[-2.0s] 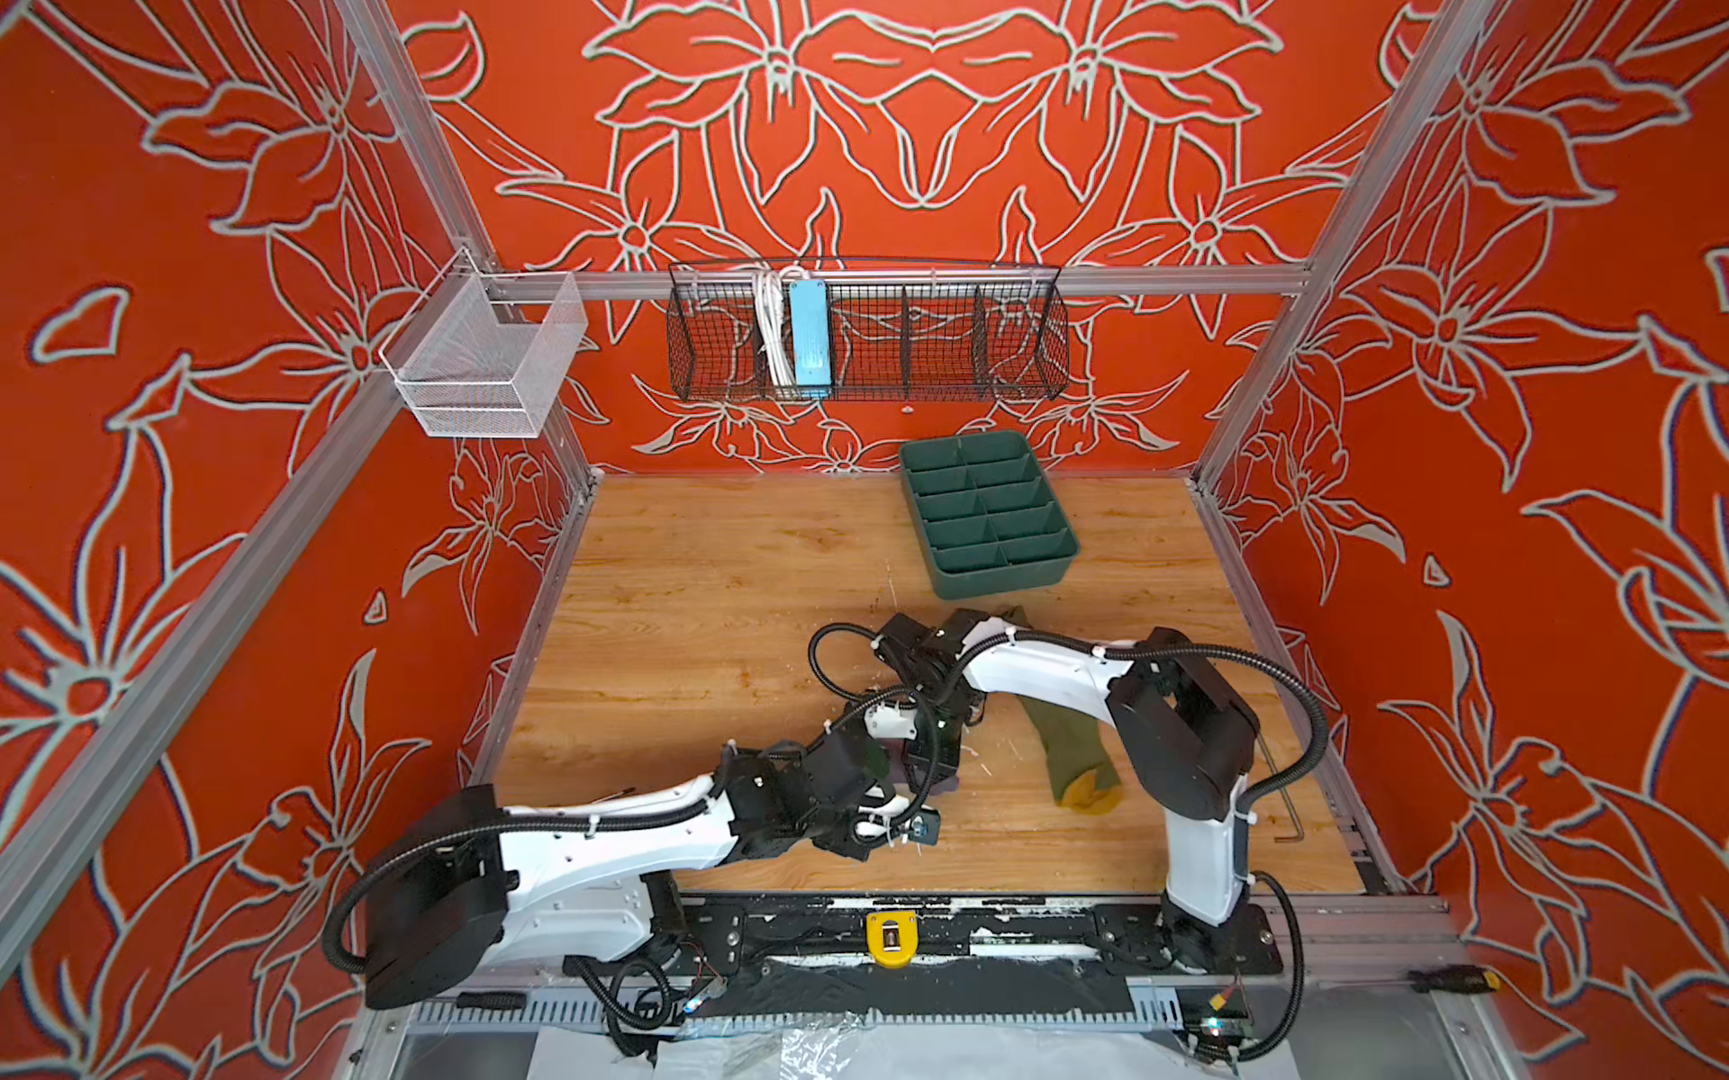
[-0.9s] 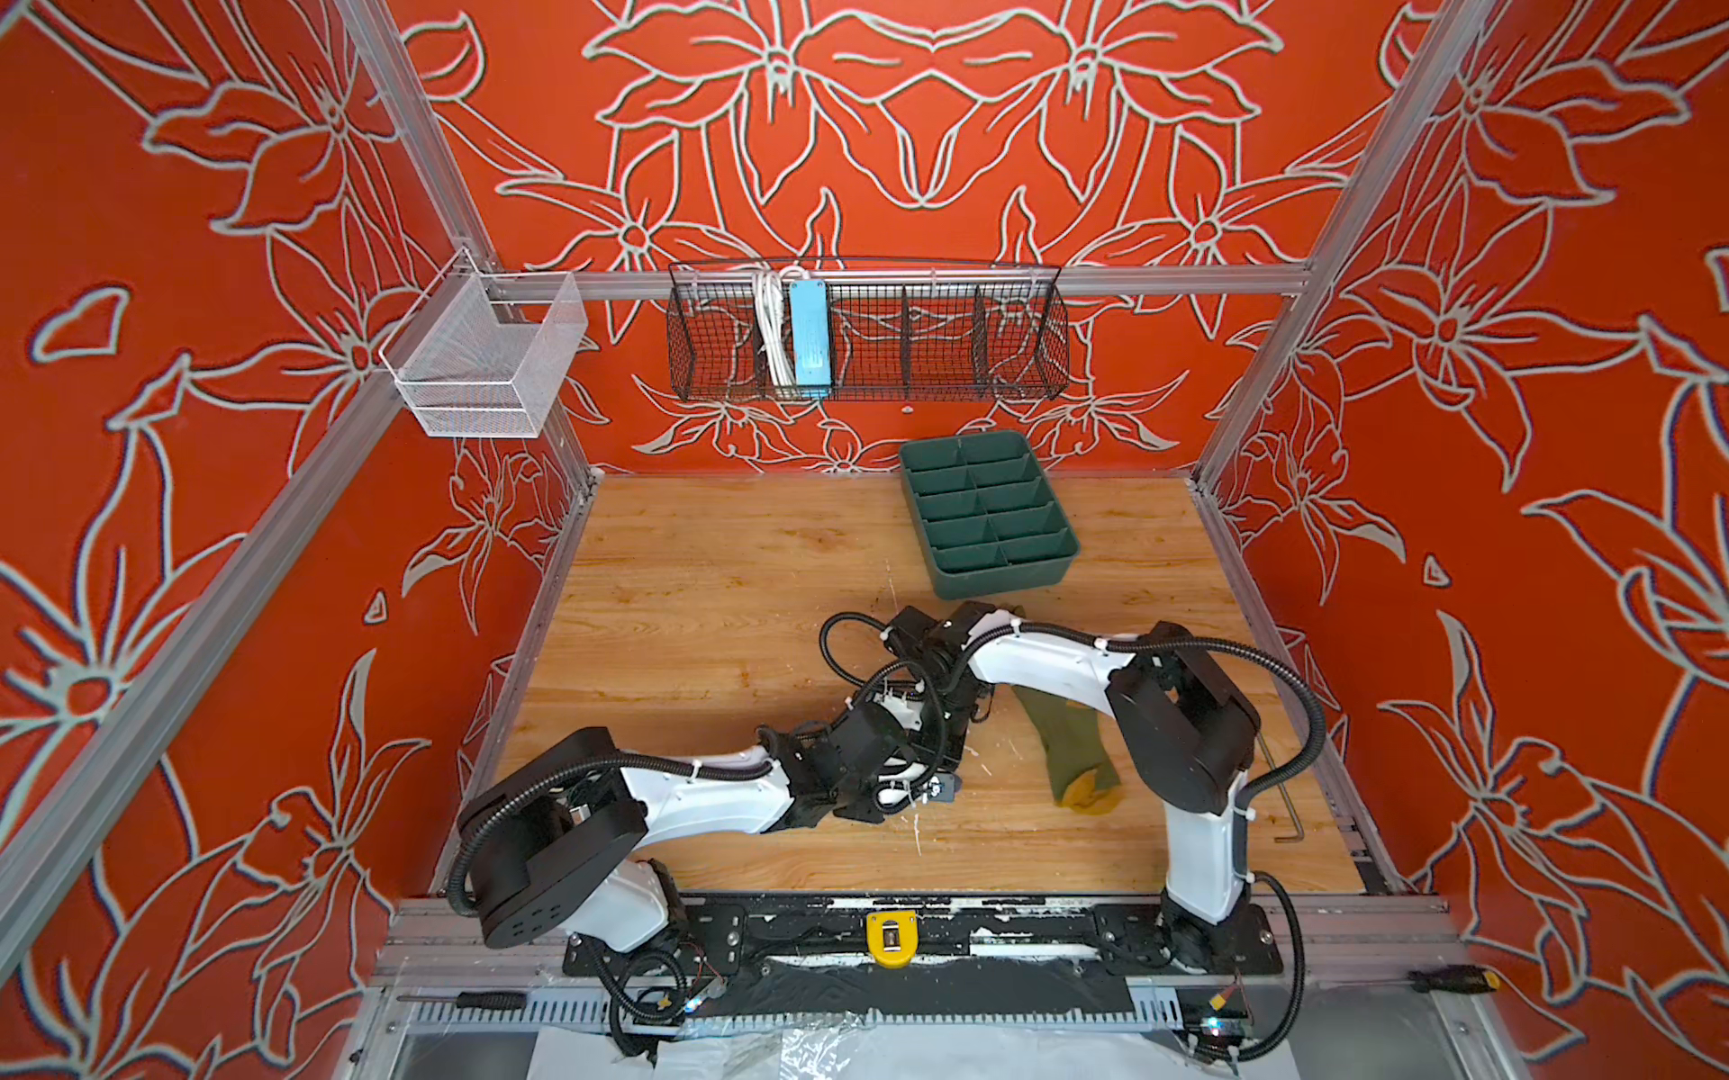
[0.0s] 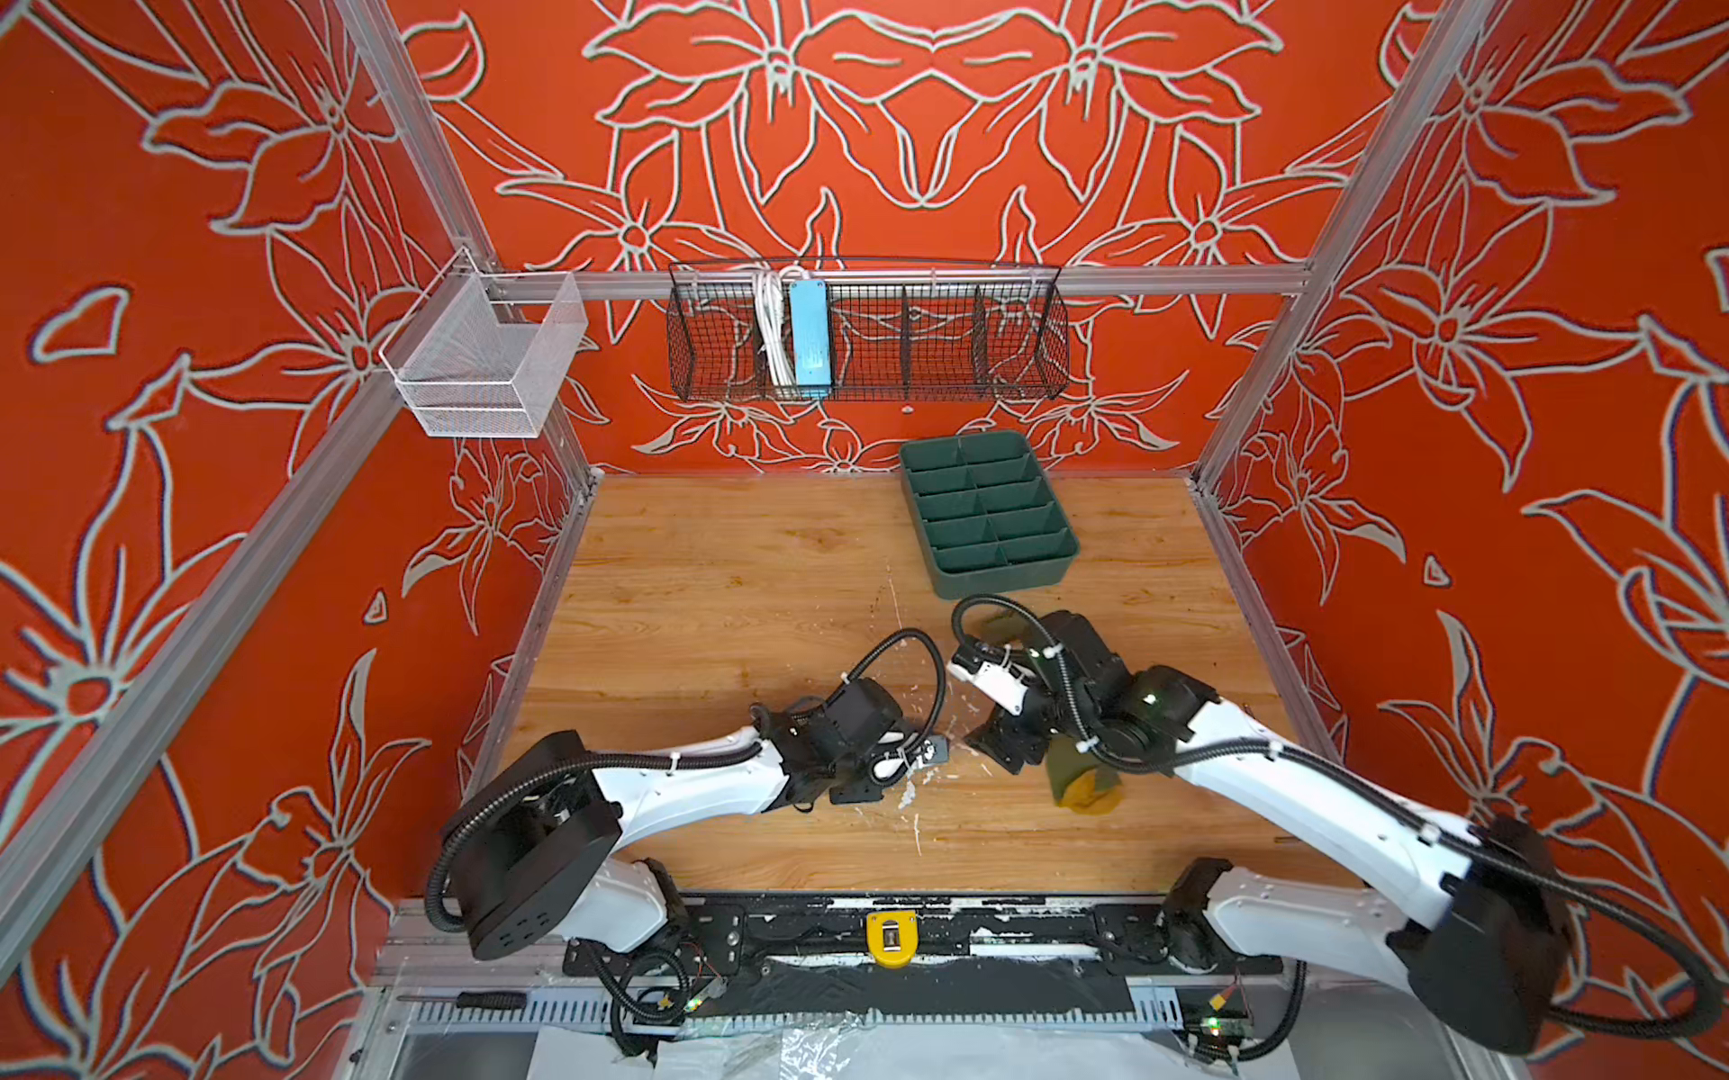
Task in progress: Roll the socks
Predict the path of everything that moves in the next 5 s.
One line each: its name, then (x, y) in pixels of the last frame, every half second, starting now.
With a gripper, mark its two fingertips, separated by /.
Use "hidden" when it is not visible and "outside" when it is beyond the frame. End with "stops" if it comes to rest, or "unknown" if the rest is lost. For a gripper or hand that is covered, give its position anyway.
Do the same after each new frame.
purple and cream rolled socks: (916, 756) (935, 697) (943, 621) (951, 564) (935, 551) (887, 577) (839, 602) (831, 609) (827, 614) (821, 618) hidden
green divided tray: (986, 513) (986, 513) (986, 513) (986, 513) (970, 508) (918, 548) (867, 589) (856, 597) (856, 597) (854, 596) (840, 590)
left gripper: (910, 742)/(918, 767) (929, 683)/(935, 710) (937, 607)/(937, 637) (946, 551)/(940, 580) (929, 537)/(927, 567) (888, 564)/(884, 593) (846, 591)/(841, 619) (839, 597)/(834, 624) (836, 602)/(830, 627) (827, 611)/(822, 633) (818, 617)/(810, 636)
right gripper: (967, 737)/(1013, 772) (1072, 559)/(1072, 602) (1059, 486)/(1067, 521) (1059, 481)/(1062, 510) (1032, 502)/(1035, 526) (983, 546)/(987, 571) (934, 591)/(939, 615) (944, 596)/(949, 626) (963, 600)/(967, 632) (977, 607)/(979, 640) (985, 607)/(987, 638)

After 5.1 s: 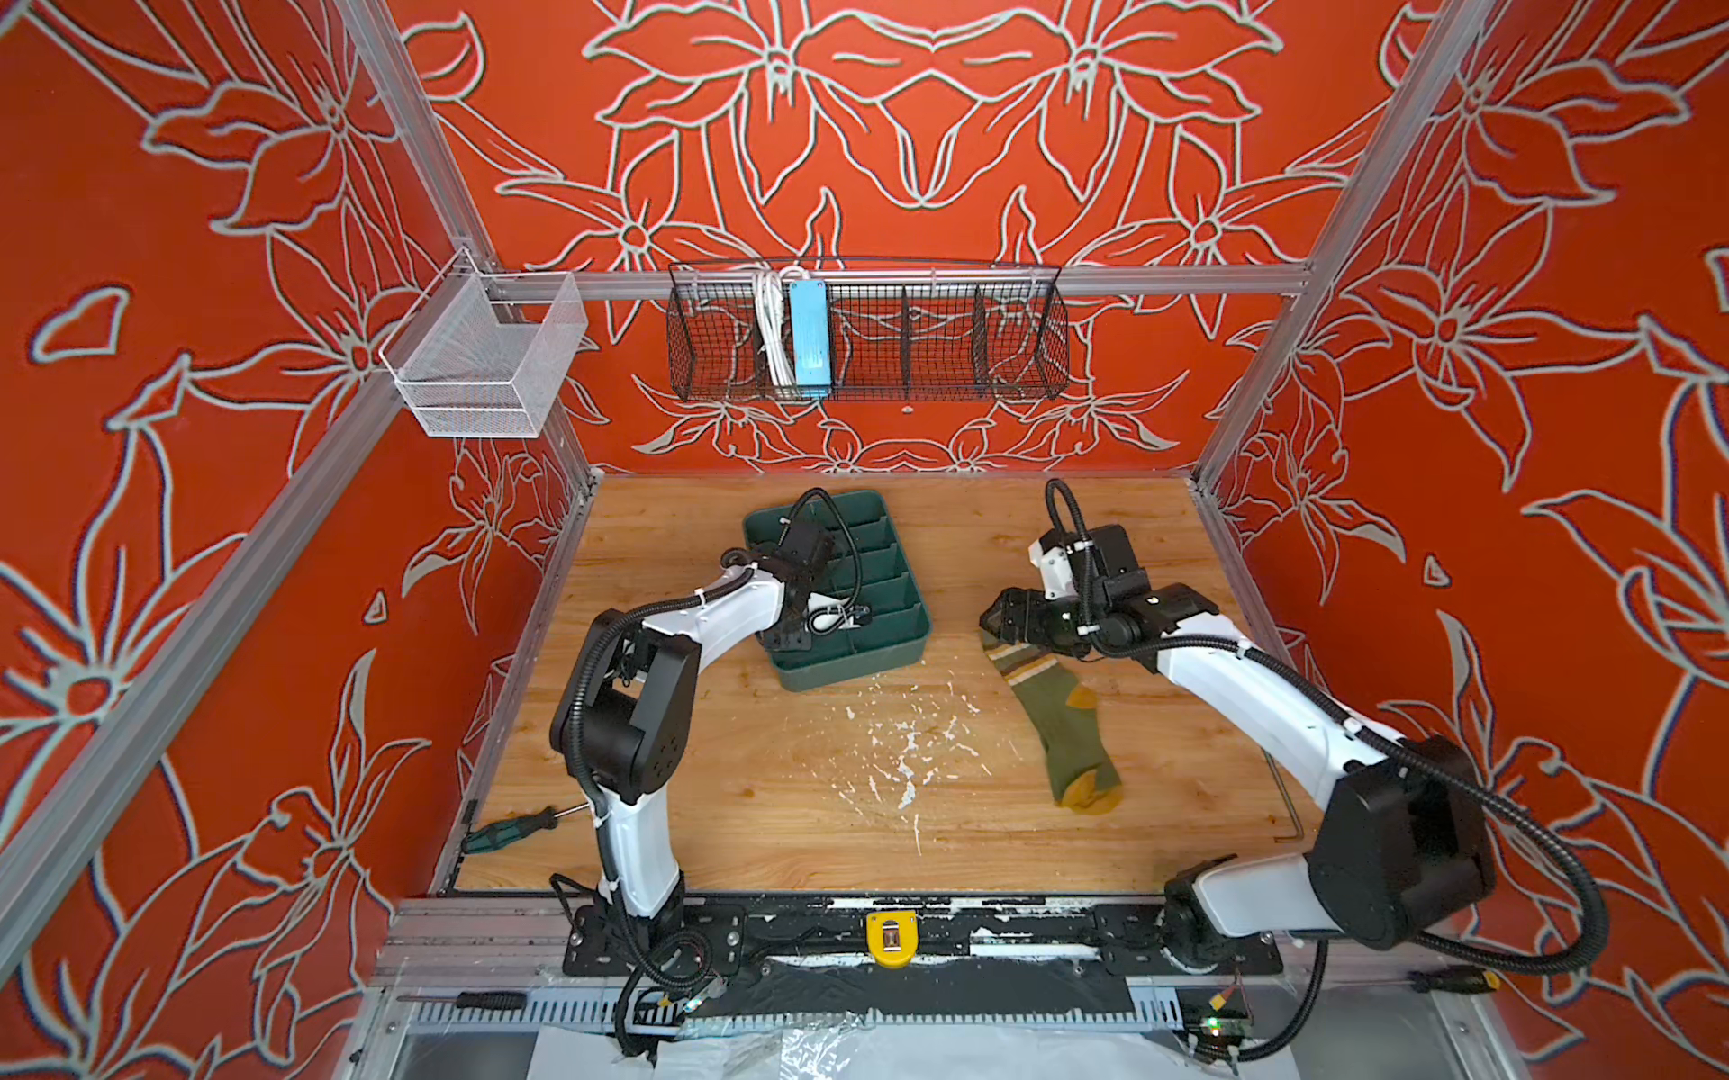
left gripper: (816, 618)/(808, 637) (816, 618)/(805, 637) (819, 626)/(802, 640) (816, 604)/(793, 615) (824, 550)/(813, 591) (831, 632)/(805, 667) (851, 637)/(819, 664) (846, 637)/(816, 656) (873, 586)/(829, 605) (860, 593)/(834, 627) (848, 607)/(843, 659)
right gripper: (986, 607)/(989, 637) (989, 613)/(997, 643) (991, 613)/(1000, 643) (991, 613)/(1000, 643) (985, 613)/(993, 643) (995, 636)/(1003, 668) (997, 645)/(1005, 675) (991, 637)/(1000, 670) (978, 607)/(983, 640) (945, 595)/(952, 621) (916, 594)/(924, 616)

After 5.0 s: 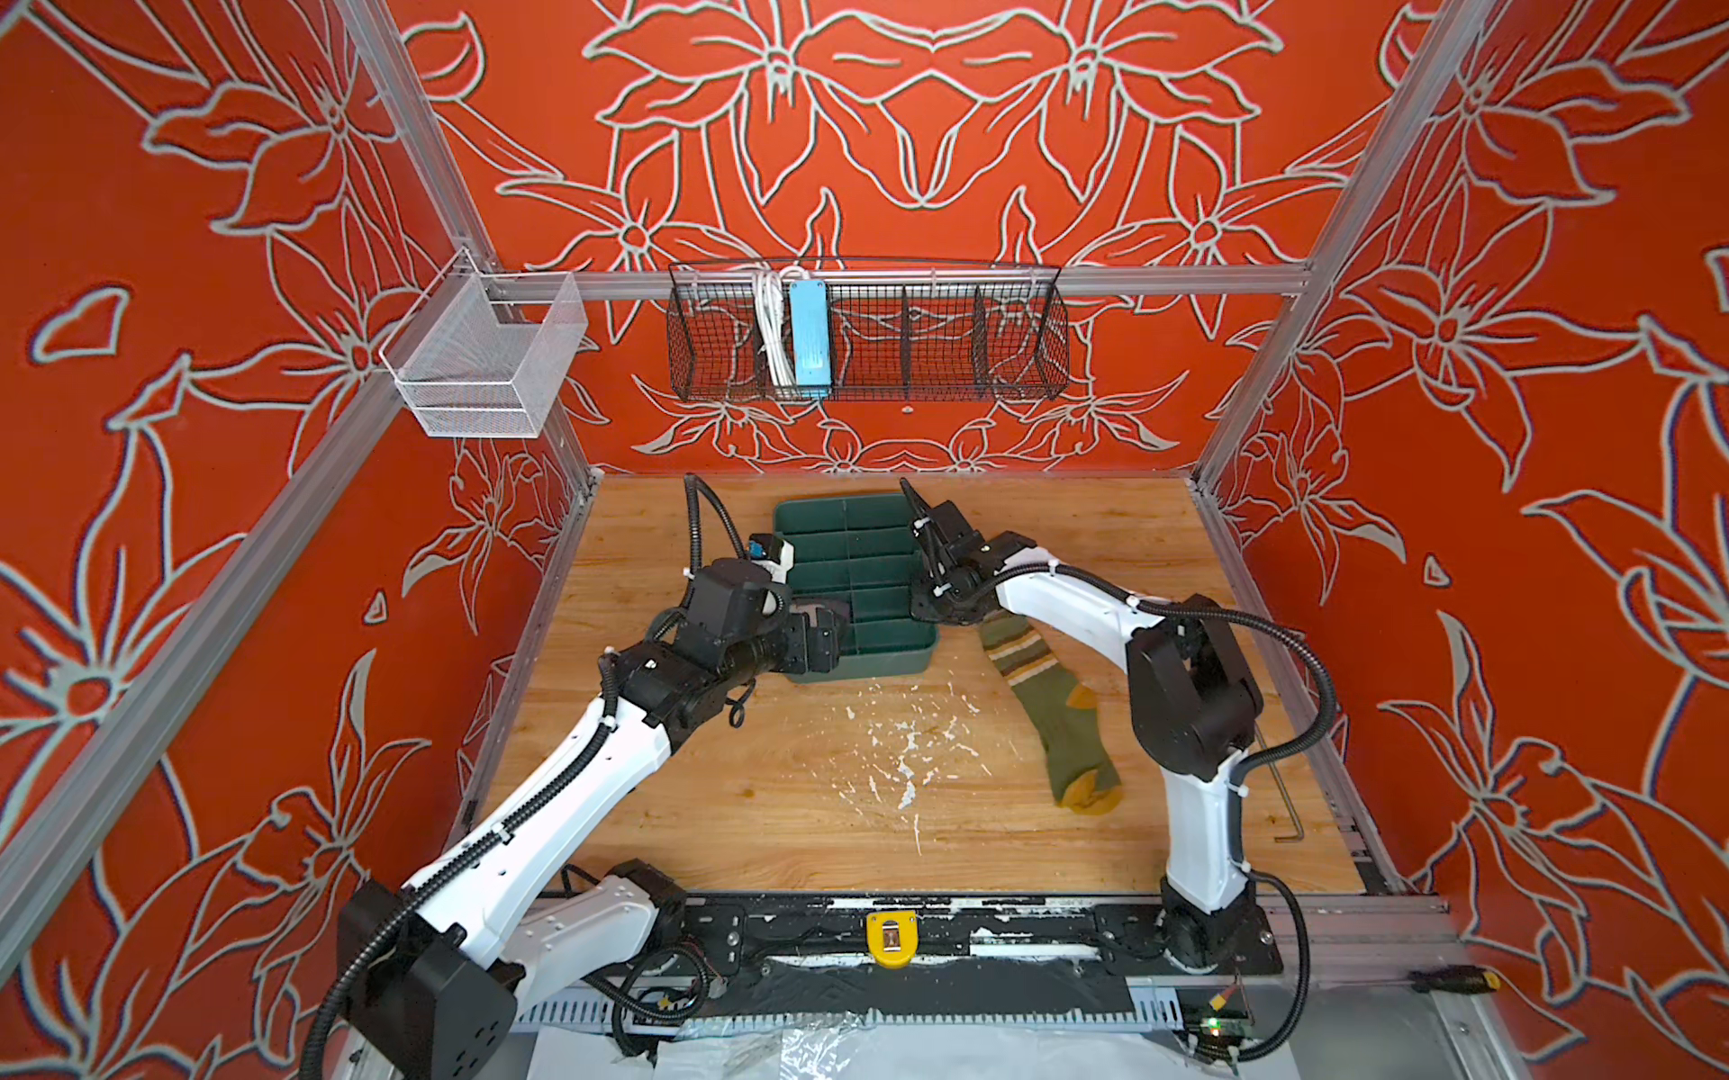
green divided tray: (854, 583) (819, 537) stops
olive socks with yellow toes: (1054, 710) (1054, 710) (1054, 710) (1054, 710) (1054, 710) (1054, 710) (1046, 715) (1039, 720) (1027, 731) (1011, 733) (990, 708)
left gripper: (848, 607)/(843, 659) (778, 640)/(778, 694) (868, 629)/(857, 678) (1002, 643)/(983, 686) (1067, 632)/(1046, 672) (1081, 640)/(1062, 678) (1052, 655)/(1032, 686) (1022, 671)/(1001, 694) (991, 702)/(969, 721) (965, 739)/(954, 758) (956, 748)/(942, 773)
right gripper: (916, 594)/(924, 616) (881, 545)/(889, 564) (982, 579)/(990, 614) (1048, 688)/(1051, 721) (1048, 715)/(1070, 748) (1043, 721)/(1072, 761) (1048, 715)/(1078, 761) (1053, 708)/(1083, 761) (1051, 728)/(1088, 773) (1049, 712)/(1082, 750) (1028, 653)/(1063, 688)

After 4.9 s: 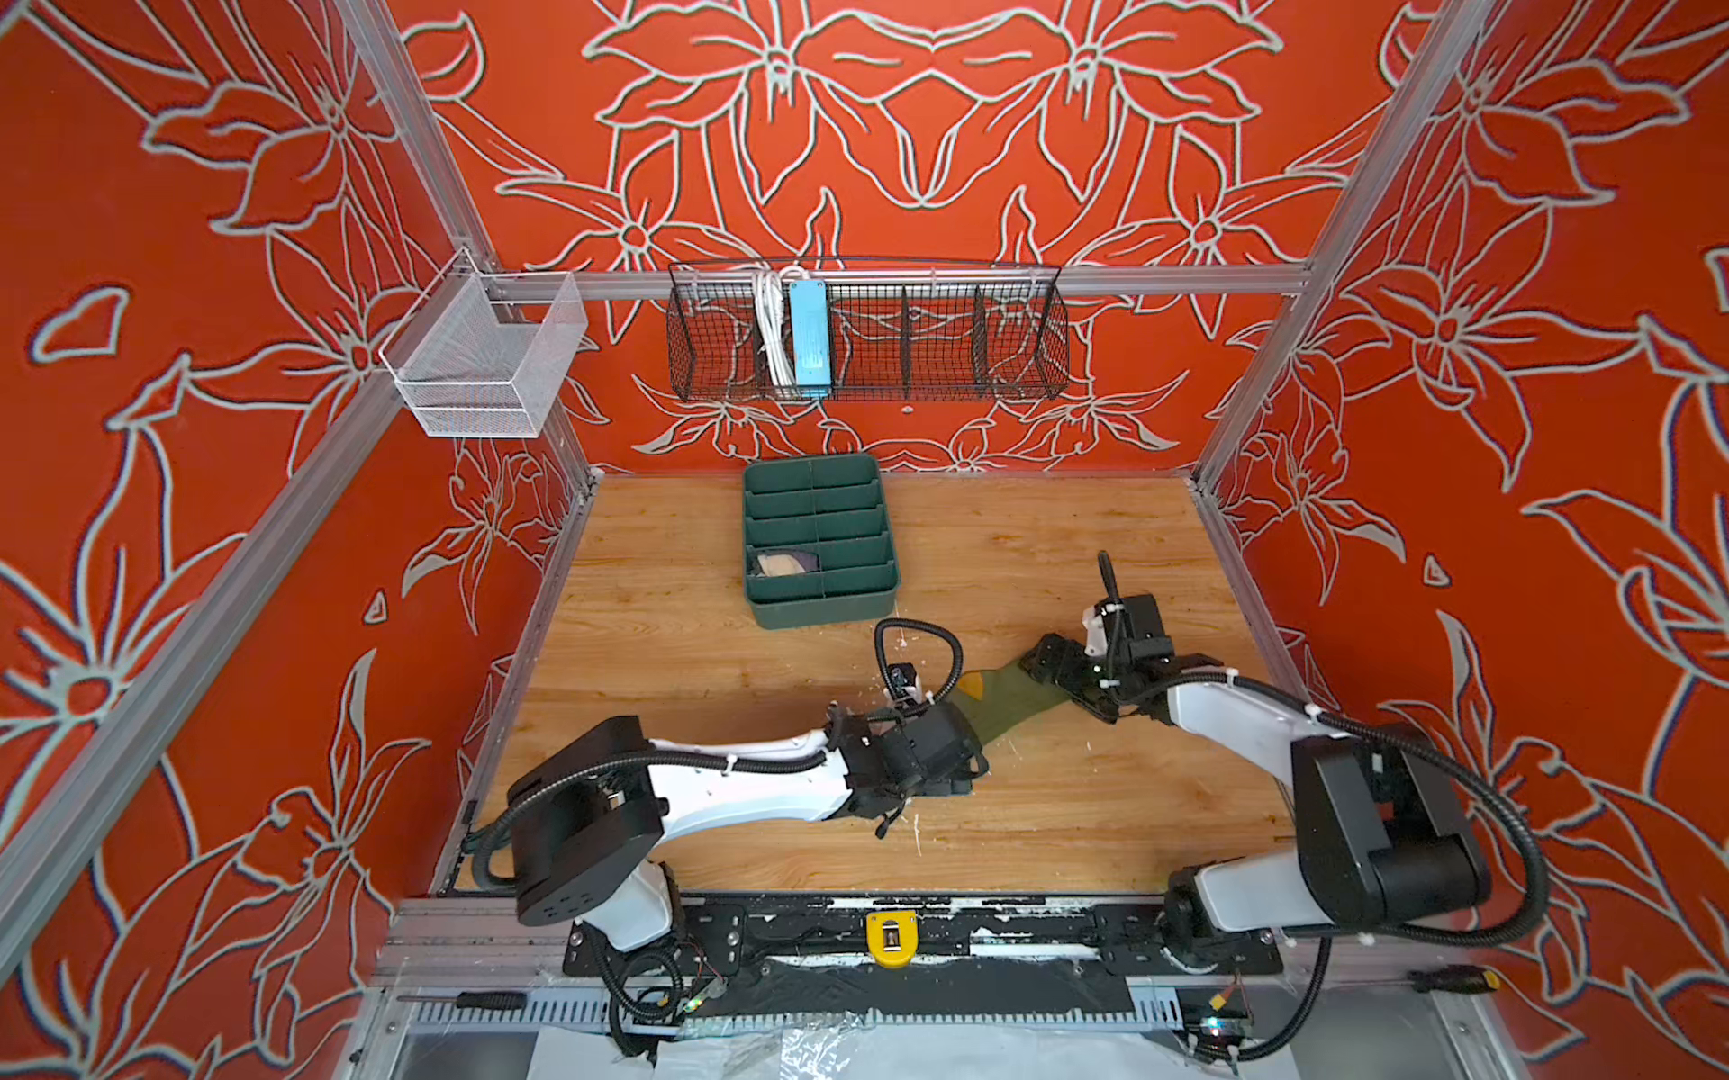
olive socks with yellow toes: (991, 707) (985, 712) (978, 715) (973, 713) (969, 706) (962, 702) (954, 702) (946, 704) (943, 705) stops
left gripper: (954, 759)/(943, 778) (967, 707)/(941, 753) (955, 713)/(924, 751) (954, 723)/(920, 755) (962, 749)/(934, 776) (969, 762)/(944, 788) (978, 764)/(951, 791) (892, 710)/(875, 764) (856, 684)/(842, 746) (862, 682)/(850, 741) (867, 673)/(858, 735)
right gripper: (1029, 656)/(1064, 691) (1022, 640)/(1058, 675) (1005, 652)/(1046, 683) (991, 649)/(1034, 680) (973, 629)/(1019, 661) (955, 619)/(1005, 650) (940, 616)/(991, 645) (933, 678)/(965, 709) (906, 685)/(923, 719) (881, 679)/(897, 713) (870, 701)/(889, 736)

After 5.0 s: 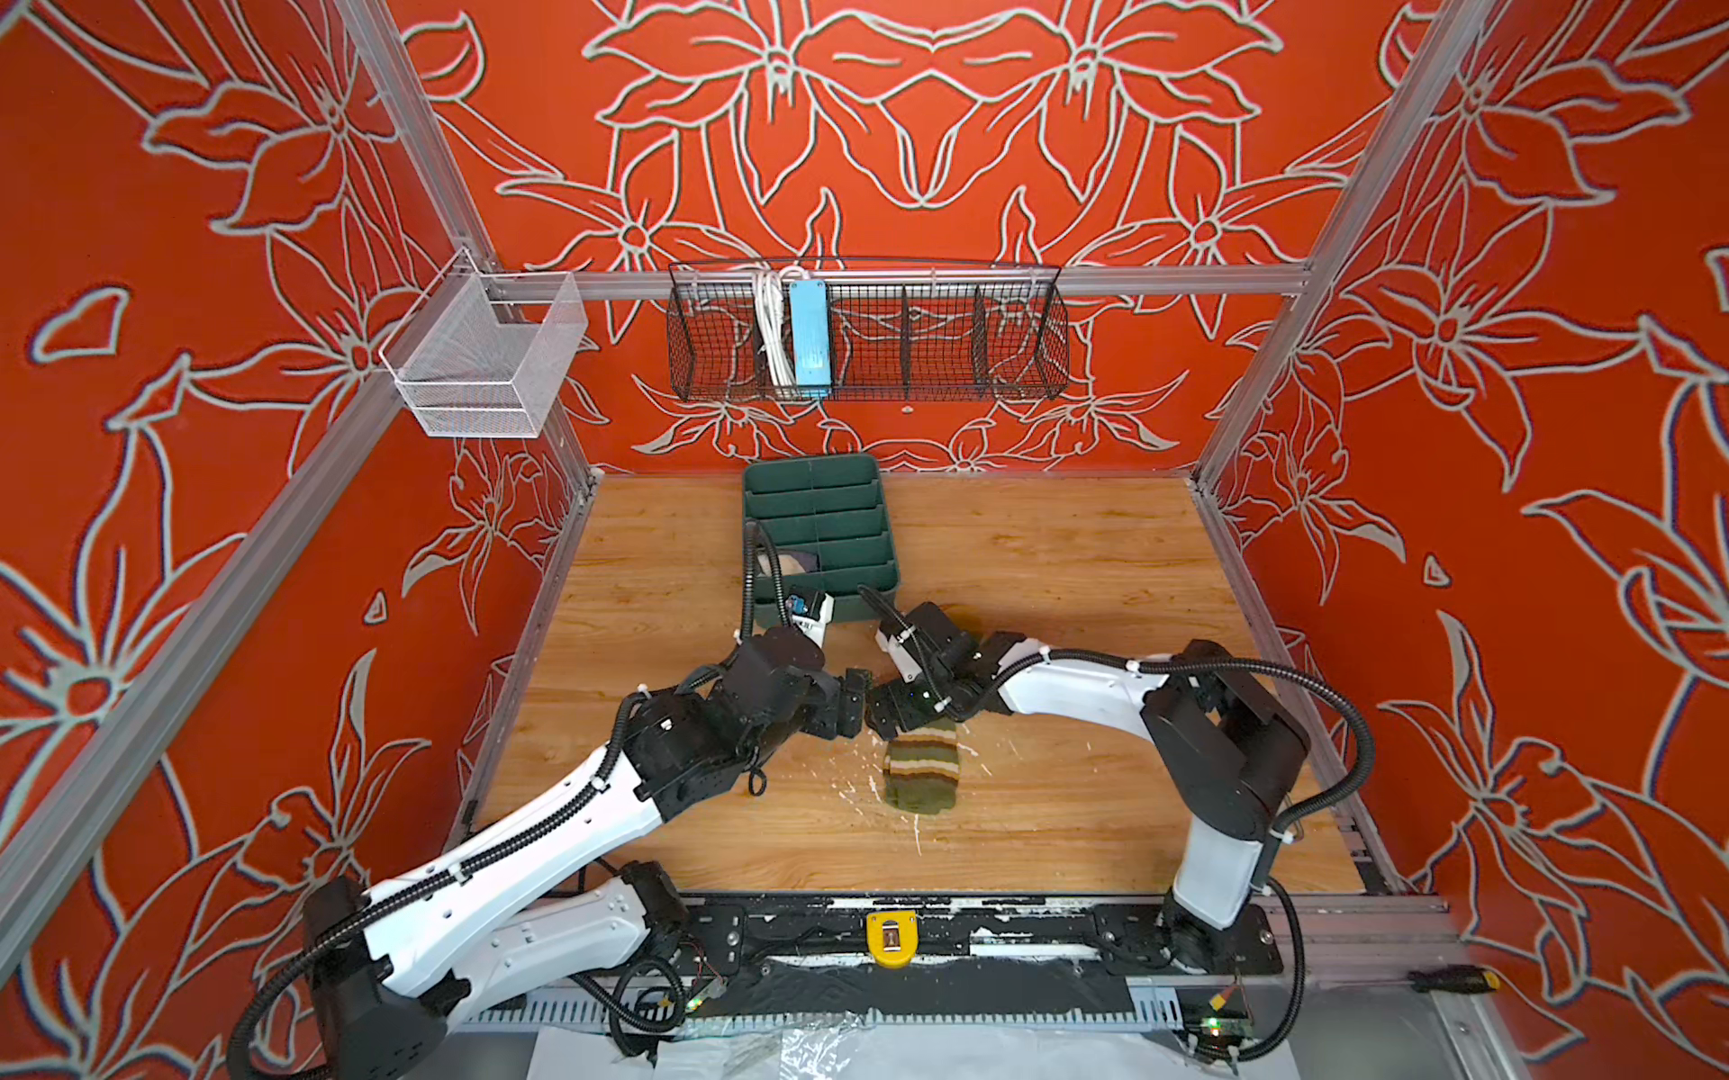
left gripper: (867, 672)/(859, 734) (876, 692)/(856, 748) (883, 684)/(879, 765) (891, 724)/(902, 786) (896, 782)/(902, 822) (911, 800)/(920, 827) (933, 789)/(943, 815) (951, 779)/(960, 807) (958, 788)/(960, 818) (958, 801)/(947, 831) (964, 799)/(947, 829)
right gripper: (870, 702)/(889, 737) (870, 707)/(894, 742) (932, 680)/(964, 723) (1024, 656)/(1062, 713) (1024, 672)/(1056, 723) (1020, 678)/(1054, 726) (1028, 671)/(1060, 722) (1043, 658)/(1072, 713) (1064, 645)/(1090, 701) (1062, 672)/(1089, 728) (1027, 725)/(1058, 787)

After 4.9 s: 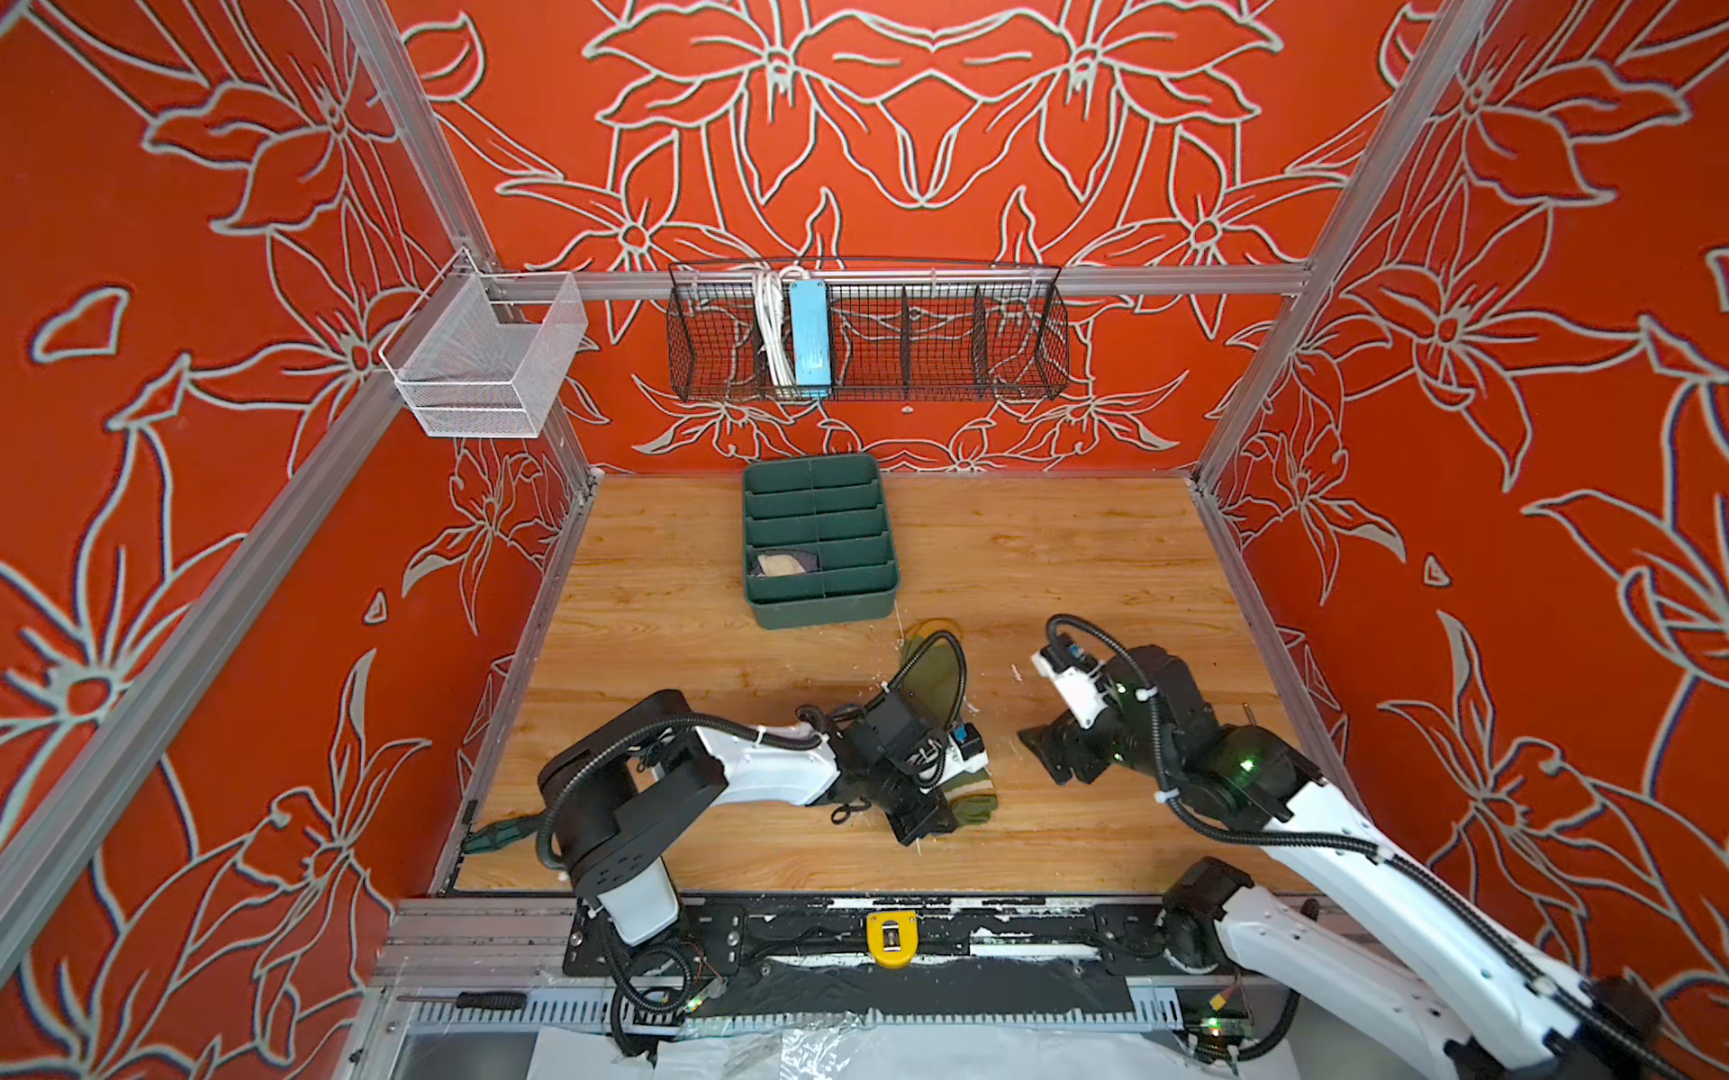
left gripper: (964, 799)/(946, 829) (964, 799)/(951, 829) (959, 794)/(944, 824) (954, 791)/(938, 821) (934, 789)/(916, 823) (872, 730)/(838, 796) (819, 680)/(828, 776) (864, 789)/(899, 827) (891, 815)/(922, 832) (909, 809)/(933, 823) (922, 800)/(947, 813)
right gripper: (1019, 732)/(1059, 783) (1051, 707)/(1054, 796) (994, 756)/(1001, 807) (955, 785)/(966, 812) (944, 783)/(955, 810) (921, 790)/(936, 817) (911, 813)/(940, 827) (923, 814)/(954, 820) (931, 810)/(959, 814) stops

